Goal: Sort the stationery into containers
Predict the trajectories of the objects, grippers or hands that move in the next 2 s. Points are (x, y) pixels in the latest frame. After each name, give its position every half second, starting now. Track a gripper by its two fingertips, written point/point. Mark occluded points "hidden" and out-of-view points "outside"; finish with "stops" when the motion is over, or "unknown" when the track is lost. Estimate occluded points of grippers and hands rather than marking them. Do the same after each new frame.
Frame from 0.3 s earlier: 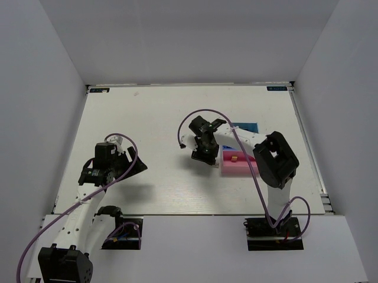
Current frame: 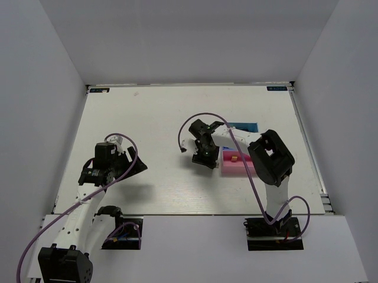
small white eraser: (214, 165) (214, 167) hidden hidden (241, 162)
robot's right gripper: (211, 168)/(213, 159) (211, 168)/(211, 165) (218, 151)/(219, 148) (245, 156)/(245, 154) (243, 161)/(244, 154)

